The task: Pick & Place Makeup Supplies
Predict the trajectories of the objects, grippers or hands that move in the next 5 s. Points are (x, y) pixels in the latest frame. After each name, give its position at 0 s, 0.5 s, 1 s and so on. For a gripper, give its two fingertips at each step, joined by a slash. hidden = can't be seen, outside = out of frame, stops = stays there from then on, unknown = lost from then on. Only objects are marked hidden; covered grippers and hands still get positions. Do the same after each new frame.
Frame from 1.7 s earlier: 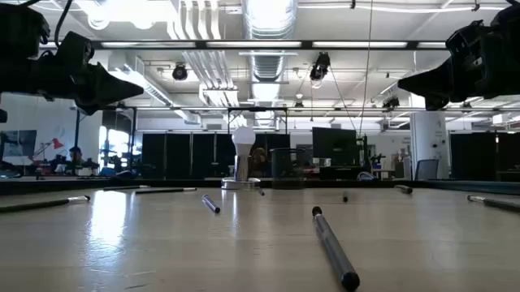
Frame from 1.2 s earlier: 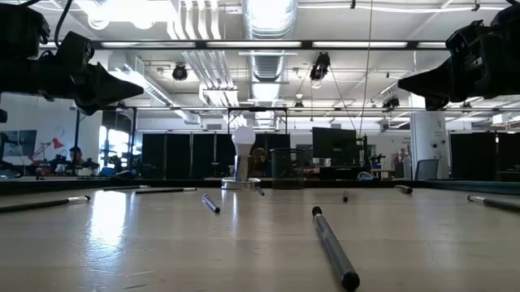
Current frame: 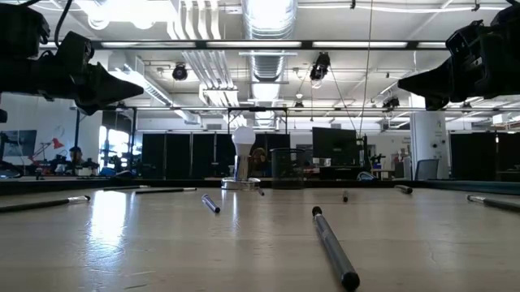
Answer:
thick black makeup brush: (403, 189) (403, 189) (403, 189) (403, 189) (403, 189) (403, 189) (404, 189) (400, 185) (374, 177) (337, 167) (299, 158)
robot's right gripper: (399, 84)/(399, 84) (400, 52)/(400, 52) (391, 49)/(391, 49) (377, 125)/(377, 125) (388, 158)/(390, 158) (393, 181)/(409, 181) (393, 194)/(406, 194) (391, 189)/(391, 189) (341, 139)/(341, 139) (312, 79)/(312, 79) (277, 123)/(277, 123)

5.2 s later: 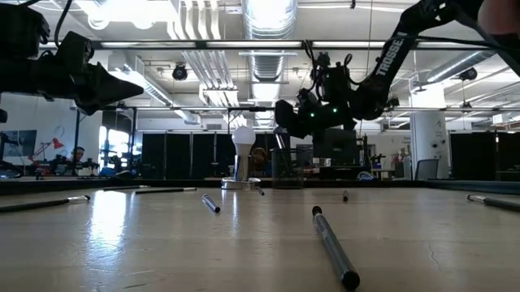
thick black makeup brush: (284, 154) (286, 159) (286, 163) stops
slim black makeup brush: (166, 191) (166, 191) (166, 191) (166, 191) (166, 191) (166, 191) (166, 191) (166, 191) (161, 191) (174, 170) (212, 118)
robot's left gripper: (140, 98)/(140, 98) (140, 98)/(140, 98) (141, 95)/(141, 95) (141, 94)/(141, 94) (143, 102)/(143, 102) (164, 115)/(164, 115) (191, 156)/(194, 155) (186, 179)/(193, 179) (188, 188)/(193, 188) (192, 163)/(192, 163) (221, 88)/(221, 88)
robot's right gripper: (276, 132)/(276, 132) (277, 135)/(277, 135) (276, 141)/(277, 141) (277, 133)/(281, 135) (298, 123)/(298, 123) (321, 103)/(321, 103) (341, 99)/(341, 99) (343, 98)/(343, 98) (343, 98)/(343, 98) (343, 98)/(343, 98) (312, 94)/(312, 94)

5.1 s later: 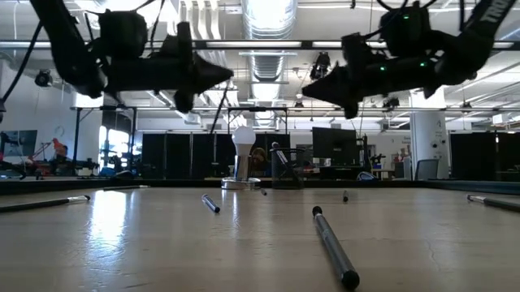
slim black makeup brush: (219, 107) (244, 90) (259, 81) (265, 84) (272, 91) (278, 103) (283, 116) (289, 129) (292, 143) (293, 156) (293, 165)
robot's left gripper: (230, 74)/(230, 74) (259, 47)/(259, 47) (264, 40)/(264, 40) (258, 45)/(258, 43) (244, 49)/(244, 47) (250, 19)/(250, 19) (233, 87)/(233, 87) (211, 106)/(211, 106) (210, 109)/(210, 109) (207, 120)/(207, 120) (204, 130)/(204, 130)
robot's right gripper: (300, 91)/(300, 92) (262, 63)/(263, 72) (256, 52)/(257, 61) (259, 63)/(259, 64) (268, 72)/(268, 72) (271, 78)/(271, 79) (263, 94)/(263, 94) (277, 101)/(277, 101) (283, 132)/(283, 132) (286, 140)/(287, 141) (292, 128)/(293, 129)

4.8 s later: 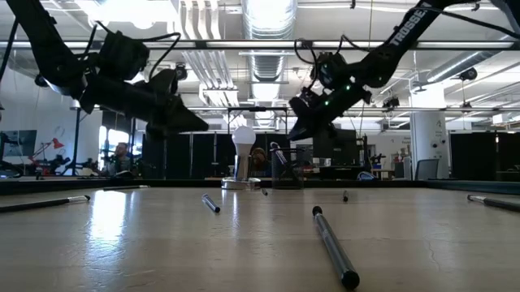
black brush with silver ferrule: (41, 204) (41, 204) (41, 204) (41, 204) (40, 204) (42, 202) (77, 185) (184, 147) (269, 112) (290, 97) (294, 95)
robot's left gripper: (205, 125)/(205, 125) (205, 137)/(205, 137) (155, 148)/(155, 148) (88, 162)/(97, 161) (79, 185)/(95, 181) (79, 201)/(86, 200) (129, 156)/(129, 156) (212, 97)/(212, 97) (279, 71)/(279, 71) (288, 59)/(288, 59) (288, 56)/(288, 56)
robot's right gripper: (288, 137)/(290, 139) (303, 113)/(303, 113) (341, 103)/(341, 104) (354, 100)/(354, 100) (354, 101)/(354, 101) (354, 102)/(354, 102) (354, 102)/(354, 102) (346, 105)/(346, 105) (310, 90)/(309, 95) (292, 69)/(292, 81) (282, 77)/(282, 78)

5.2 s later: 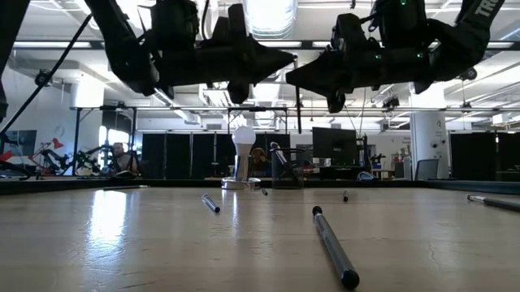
black brush with silver ferrule: (297, 97) (303, 99) (303, 105) (297, 126) (291, 147) (287, 162) stops
robot's left gripper: (288, 60)/(288, 59) (265, 63)/(265, 59) (232, 81)/(232, 77) (223, 93)/(223, 89) (222, 94)/(223, 90) (222, 97)/(222, 94) (222, 99)/(223, 96) (230, 122)/(231, 122) (175, 133)/(175, 133) outside outside
robot's right gripper: (286, 79)/(286, 79) (291, 84)/(291, 84) (294, 88)/(294, 89) (291, 92)/(291, 92) (279, 129)/(280, 129) (279, 138)/(280, 138) (283, 137)/(284, 137) (311, 122)/(311, 122) (348, 101)/(348, 101) (354, 102)/(354, 102) (353, 102)/(353, 102)

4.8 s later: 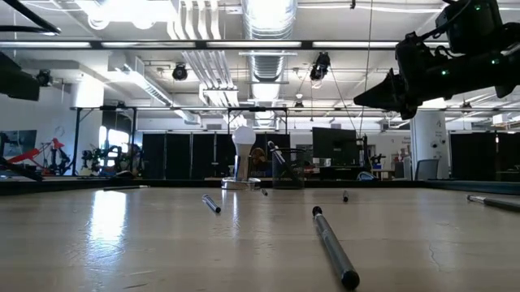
long black makeup brush: hidden hidden hidden hidden hidden hidden hidden (221, 103) (242, 105) (263, 107) (266, 105)
robot's left gripper: outside outside outside outside outside outside outside (179, 95)/(179, 95) (255, 66)/(255, 66) (262, 66)/(262, 66) (261, 65)/(261, 64)
robot's right gripper: (353, 102)/(353, 102) (353, 102)/(353, 102) (353, 102)/(353, 102) (353, 102)/(353, 102) (352, 99)/(352, 99) (352, 99)/(352, 99) (352, 99)/(352, 99) (350, 96)/(350, 96) (320, 94)/(320, 94) (267, 77)/(269, 87) (256, 78)/(256, 79)

